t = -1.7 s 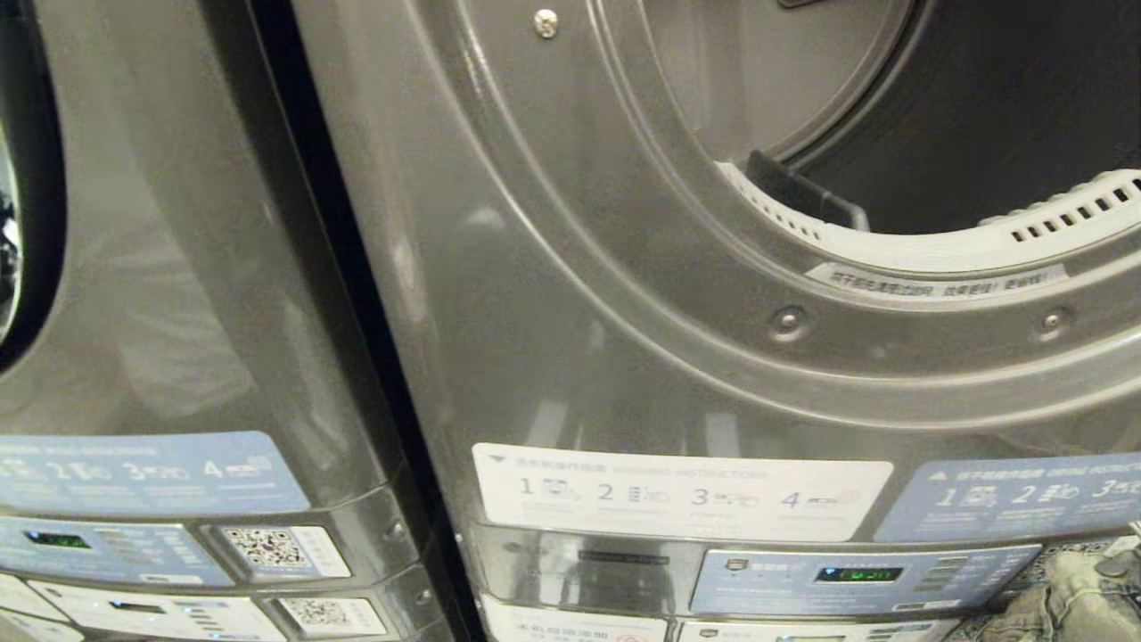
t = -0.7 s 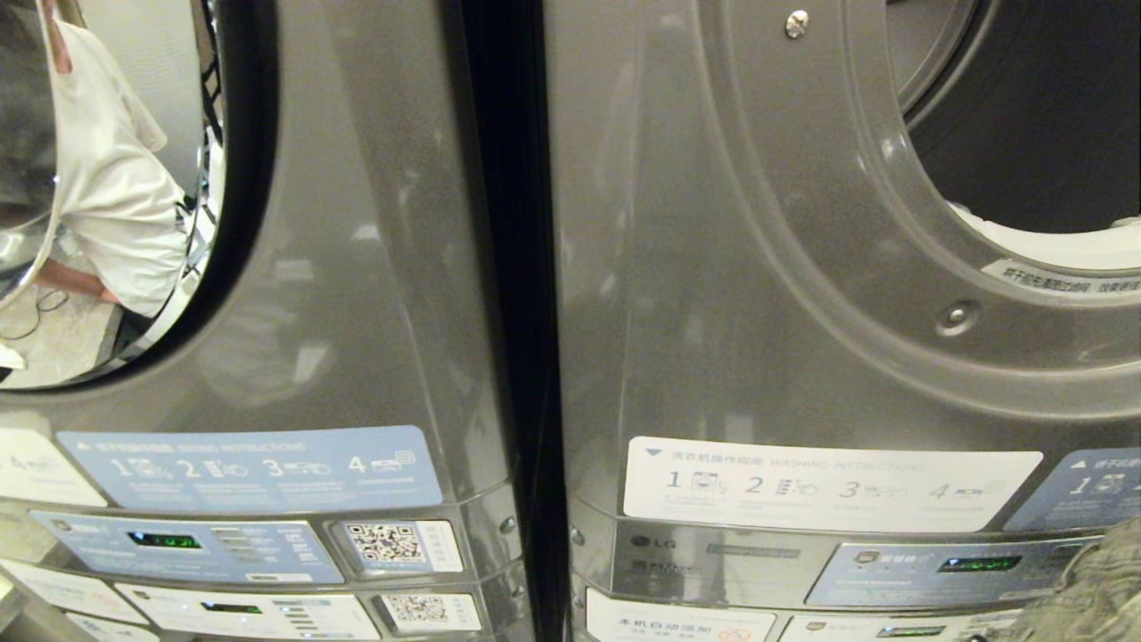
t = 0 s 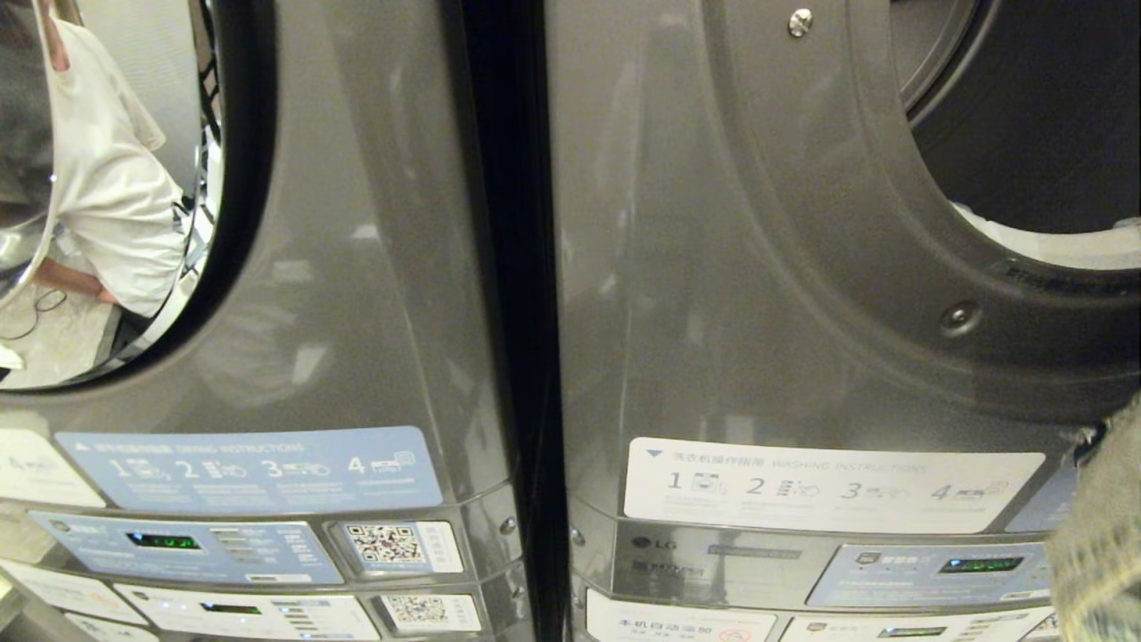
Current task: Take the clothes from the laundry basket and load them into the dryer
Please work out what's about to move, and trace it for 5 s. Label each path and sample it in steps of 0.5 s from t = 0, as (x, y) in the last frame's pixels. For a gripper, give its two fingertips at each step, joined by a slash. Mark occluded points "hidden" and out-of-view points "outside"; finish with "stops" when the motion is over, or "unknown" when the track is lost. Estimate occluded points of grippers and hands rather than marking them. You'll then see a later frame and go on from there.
grey denim jeans: (1105, 531) (1064, 331) (1022, 130) (1005, 132) (991, 164) (964, 185) (964, 186) (961, 187) (961, 187) (935, 174) (874, 155)

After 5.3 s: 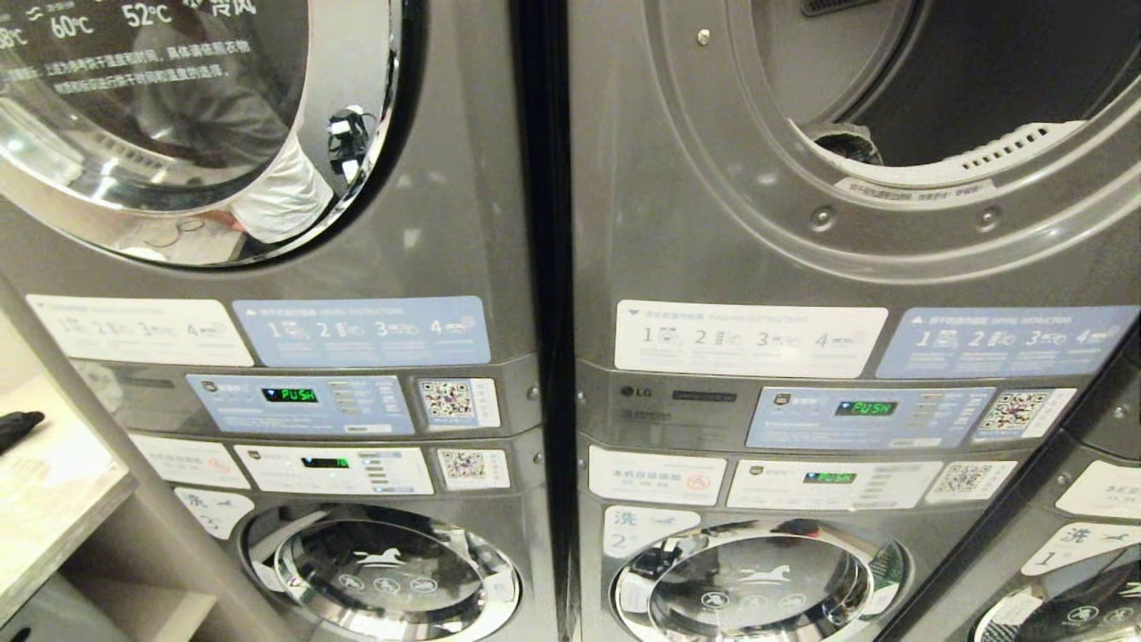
grey denim jeans: (841, 144) (821, 138) (805, 135) (751, 134) (682, 135) (612, 137) (541, 138) (472, 139) (405, 141) stops
round glass dryer door: hidden hidden (1134, 98) (1110, 116) (1070, 130) (1027, 140) (977, 145) (931, 149) (882, 160) stops

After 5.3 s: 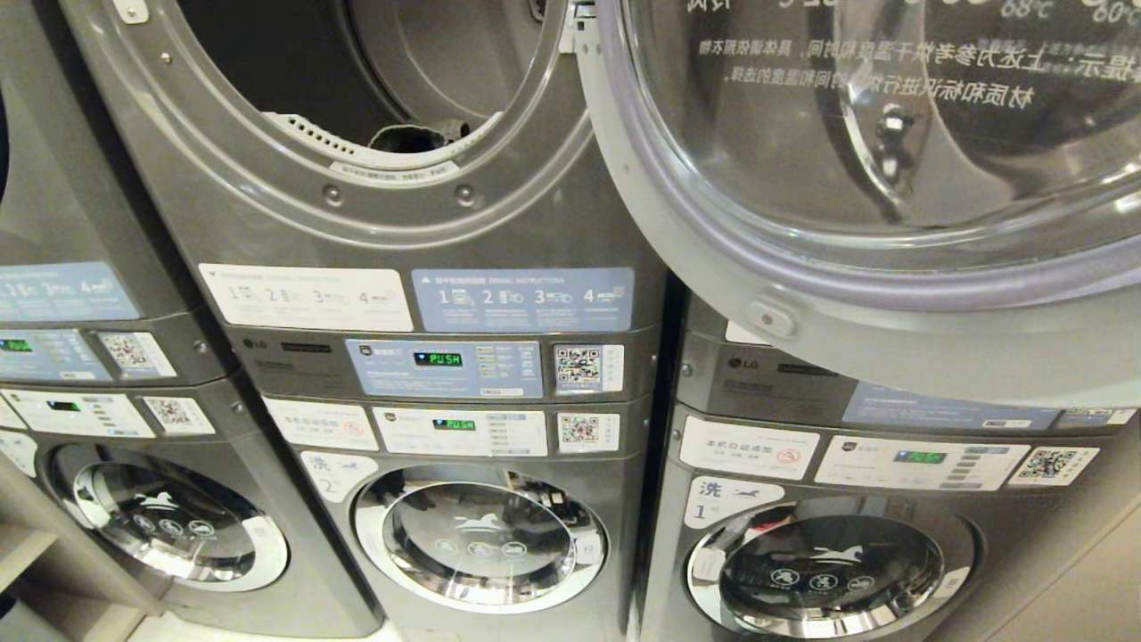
grey denim jeans: (407, 139) (567, 134) (557, 135) (461, 138) (366, 142) (313, 170) (267, 201) (233, 229) stops
round glass dryer door: (882, 160) (976, 181) (969, 180) (912, 169) (855, 158) (793, 150) (731, 142) (679, 137) (674, 139) (676, 139) (619, 147)
right gripper: outside outside outside outside outside outside outside outside outside (1014, 191)/(1022, 177) (958, 196)/(965, 179)

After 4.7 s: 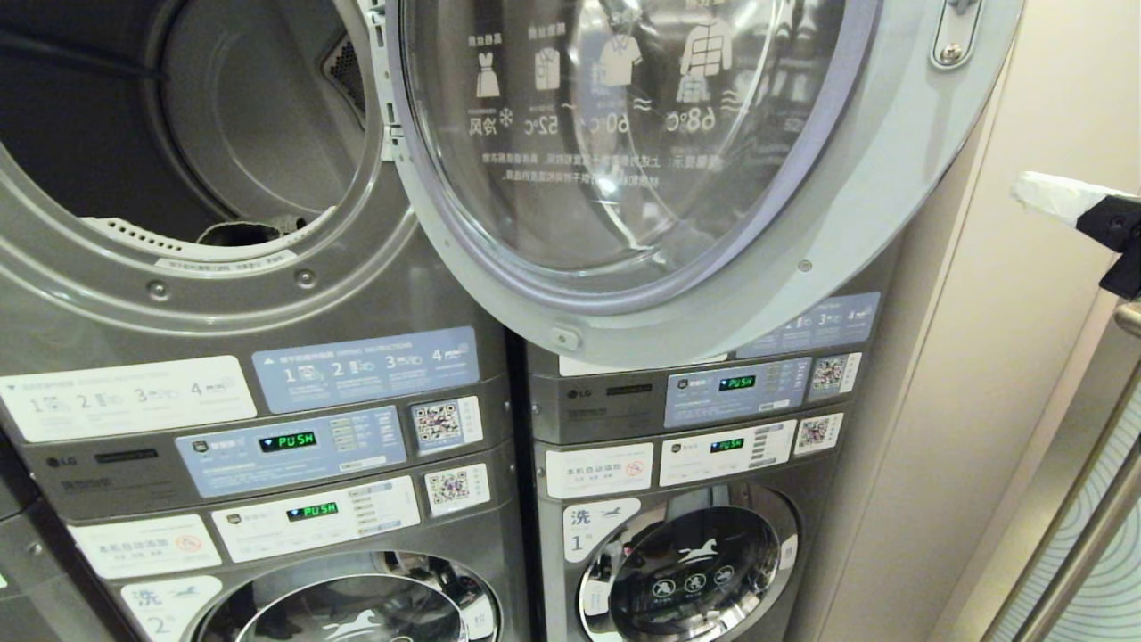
round glass dryer door: (678, 139) (568, 153) (458, 167) (352, 178) (261, 178) (186, 177) stops
right gripper: (1014, 191)/(1022, 177) (909, 200)/(916, 182) (803, 209)/(811, 187) (757, 245)/(765, 221) (947, 393)/(955, 375) (1100, 512)/(1107, 498) outside outside outside outside outside

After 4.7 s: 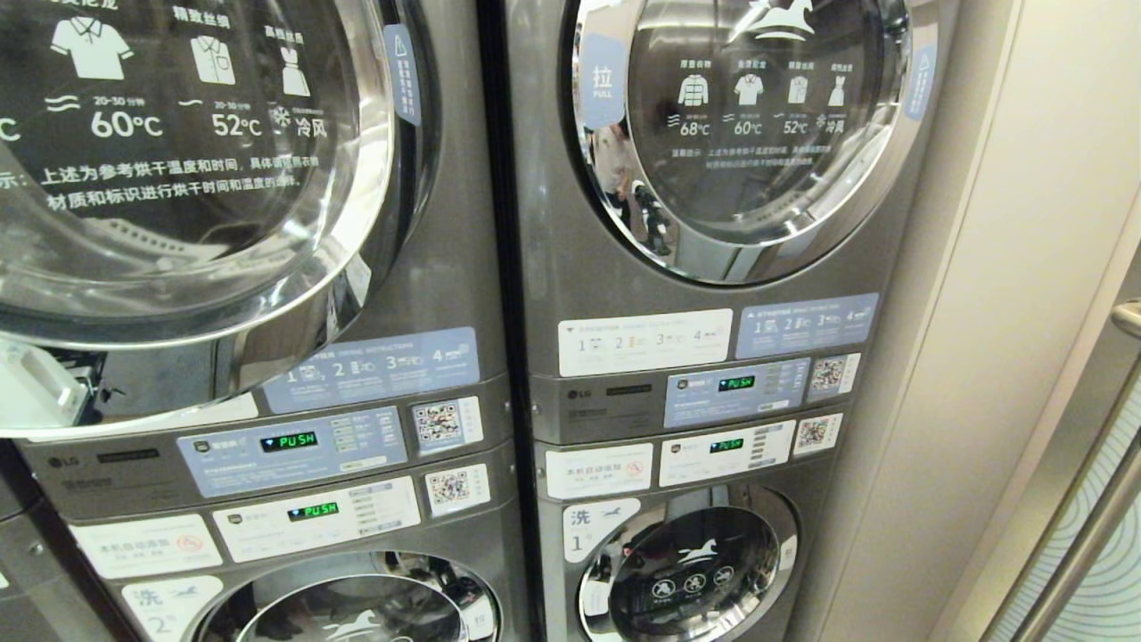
round glass dryer door: (182, 171) (182, 171) (203, 163) (227, 155) (250, 146) (276, 139) stops

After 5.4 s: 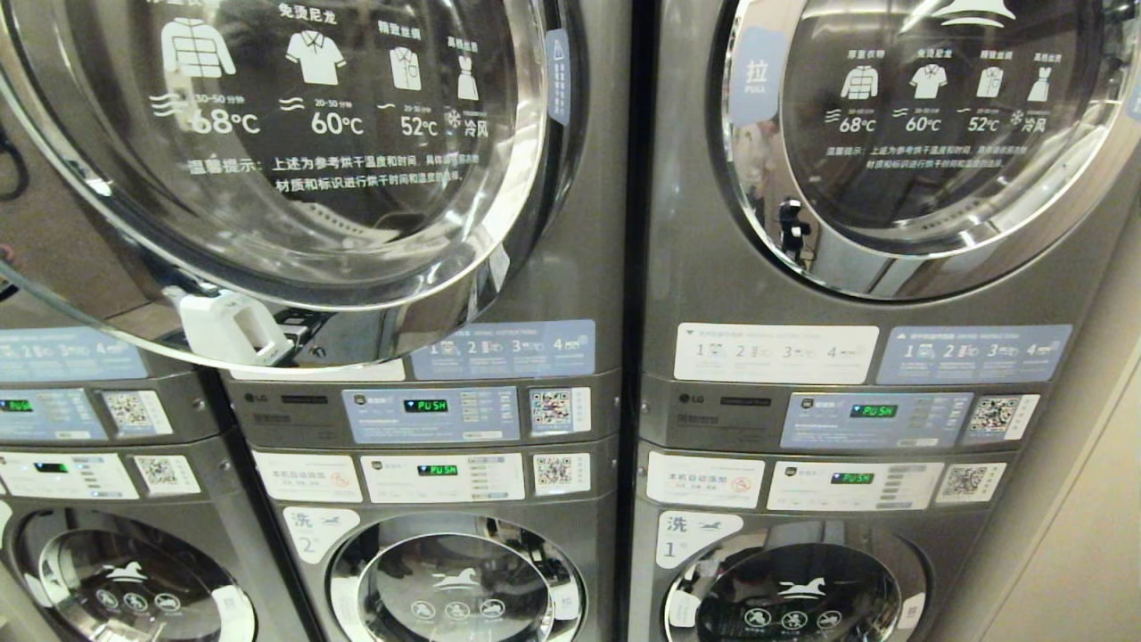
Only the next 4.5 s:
round glass dryer door: (275, 137) (276, 134) (278, 131) (287, 124) (303, 118) (319, 113) (334, 111) (344, 111) (351, 112) (357, 113)
left gripper: outside outside (34, 125)/(25, 111) (18, 106)/(9, 93) (32, 53)/(20, 45) (77, 48)/(61, 39) (126, 88)/(110, 80) (173, 138)/(159, 130) (198, 163)/(184, 154) (212, 169)/(199, 160)

